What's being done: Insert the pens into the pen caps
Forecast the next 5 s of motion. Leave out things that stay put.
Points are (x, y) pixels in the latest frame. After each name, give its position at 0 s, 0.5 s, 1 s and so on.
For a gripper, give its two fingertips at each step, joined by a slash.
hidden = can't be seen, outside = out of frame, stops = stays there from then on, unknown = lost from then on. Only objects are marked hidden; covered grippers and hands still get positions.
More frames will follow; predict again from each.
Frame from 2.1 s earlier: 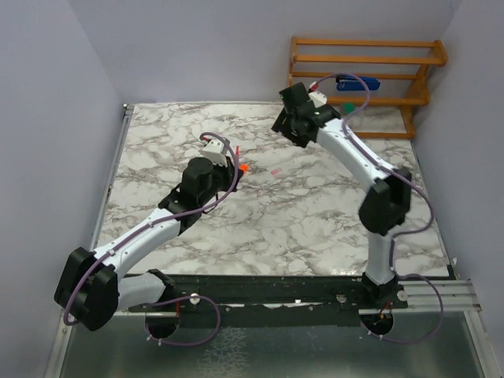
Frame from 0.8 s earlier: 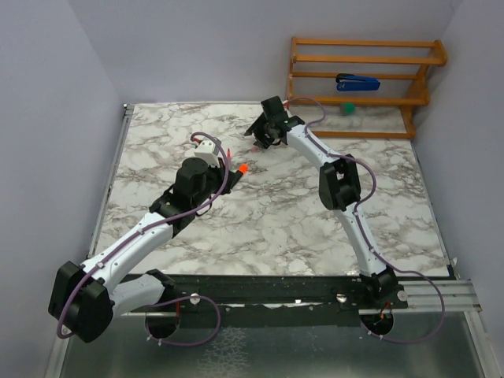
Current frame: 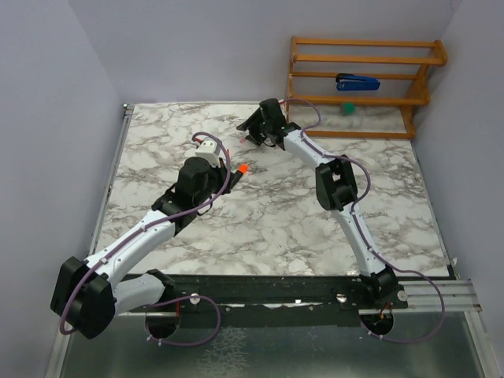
pink pen: (228, 161) hidden (234, 169) hidden (274, 187) (272, 186) stops
small pink pen cap: (243, 140) (239, 138) (239, 138) (239, 138) (239, 138) hidden (239, 138) (247, 143) (257, 148) hidden hidden
robot's left gripper: (233, 174)/(233, 174) (233, 175)/(233, 175) (238, 182)/(238, 182) (261, 187)/(262, 187) (269, 168)/(279, 172) (222, 115)/(231, 118) (226, 127)/(235, 130) (233, 133)/(242, 136) (243, 130)/(251, 133) (246, 151)/(254, 155) (257, 174)/(266, 178)
robot's right gripper: (239, 129)/(246, 137) (233, 117)/(239, 125) (258, 129)/(263, 138) (344, 98)/(351, 110) (351, 114)/(361, 129) (349, 115)/(360, 129) (342, 119)/(353, 132) (339, 120)/(350, 133) (335, 121)/(347, 133) (310, 118)/(323, 127) (312, 126)/(325, 136)

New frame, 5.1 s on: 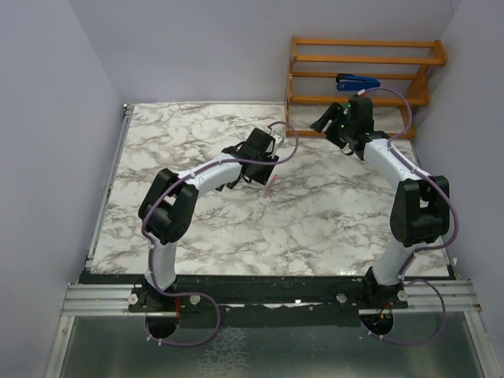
pink pen: (270, 185) hidden hidden hidden (232, 162) (232, 167) (232, 169) hidden hidden hidden hidden
small pink pen cap: hidden hidden hidden hidden (266, 154) (266, 154) (266, 154) (269, 157) (274, 161) stops
robot's left gripper: (259, 176)/(268, 180) (268, 185)/(276, 190) (271, 190)/(271, 190) (250, 189)/(250, 189) (230, 173)/(230, 173) (233, 178)/(233, 178) (233, 179)/(233, 179) (231, 182)/(231, 182) stops
robot's right gripper: (313, 127)/(327, 136) (318, 127)/(333, 137) (321, 126)/(336, 137) (293, 116)/(309, 126) (263, 120)/(276, 128) (250, 120)/(262, 127) (248, 142)/(261, 148) (250, 145)/(263, 152) (255, 144)/(270, 151) (280, 122)/(295, 134) (275, 139)/(285, 148)

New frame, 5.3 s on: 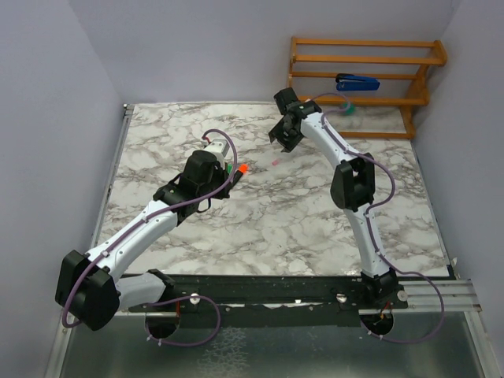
small pink pen cap: (275, 162) (275, 162) (275, 162) (276, 163) (277, 163) (280, 165) (292, 179) (304, 191) (304, 191) (303, 172) (302, 149)
robot's left gripper: (232, 185)/(232, 185) (233, 186)/(233, 186) (233, 186)/(233, 186) (233, 186)/(233, 186) (233, 186)/(233, 186) (233, 187)/(233, 187) (232, 189)/(232, 189) (231, 189)/(231, 189) (231, 189)/(231, 189) (237, 193)/(237, 193) (269, 188)/(269, 188)
robot's right gripper: (273, 143)/(282, 151) (272, 157)/(280, 163) (273, 159)/(279, 163) (275, 160)/(280, 164) (278, 162)/(279, 163) (281, 164)/(283, 165) (298, 182)/(299, 183) (305, 190)/(308, 191) (307, 190)/(307, 190) (311, 163)/(311, 163) (304, 145)/(305, 145)

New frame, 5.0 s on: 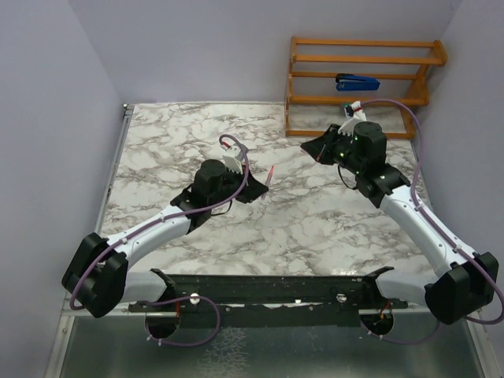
pink pen: (268, 181) (275, 178) (281, 177) (281, 176) (281, 176) (281, 176) (280, 174) (280, 173) (277, 174) (274, 170) (272, 170)
small pink pen cap: (302, 149) (295, 152) (290, 155) (286, 158) (286, 160) (285, 160) (285, 160) (284, 161) (282, 161) (279, 159) (277, 159)
robot's left gripper: (268, 188)/(268, 188) (281, 183)/(281, 183) (282, 184)/(282, 184) (282, 183)/(282, 183) (281, 182)/(281, 182) (283, 179)/(283, 179) (281, 178)/(281, 178) (279, 175)/(279, 175) (276, 175)/(276, 175) (274, 171)/(274, 171) (271, 172)/(271, 172)
robot's right gripper: (305, 145)/(305, 145) (296, 147)/(296, 147) (292, 149)/(292, 149) (288, 152)/(288, 152) (288, 153)/(288, 153) (287, 156)/(287, 156) (287, 156)/(287, 156) (285, 156)/(285, 156) (283, 157)/(283, 157) (281, 154)/(281, 154) (278, 156)/(278, 156)

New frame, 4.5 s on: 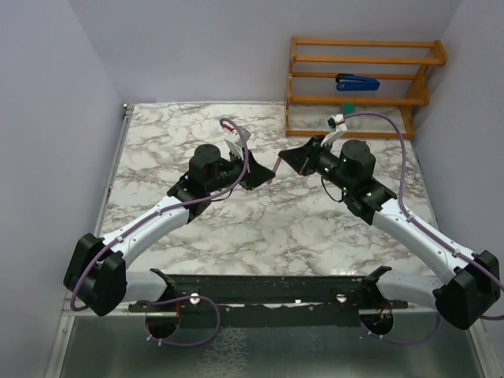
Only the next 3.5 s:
pink pen: (274, 170) (272, 170) (270, 166) (263, 163) (261, 178) hidden (248, 188) (248, 188)
small pink pen cap: (279, 159) (277, 159) (274, 153) (266, 149) (264, 169) hidden hidden (252, 180)
robot's left gripper: (274, 171)/(274, 171) (272, 172)/(272, 172) (270, 170)/(270, 170) (264, 167)/(264, 167) (261, 184)/(261, 184) (250, 191)/(250, 191) (245, 191)/(252, 193) (223, 157)/(236, 159)
robot's right gripper: (281, 154)/(281, 154) (278, 156)/(278, 156) (277, 154)/(277, 154) (276, 166)/(285, 165) (292, 160)/(304, 159) (298, 171)/(310, 169) (295, 172)/(319, 169) (291, 167)/(318, 164)

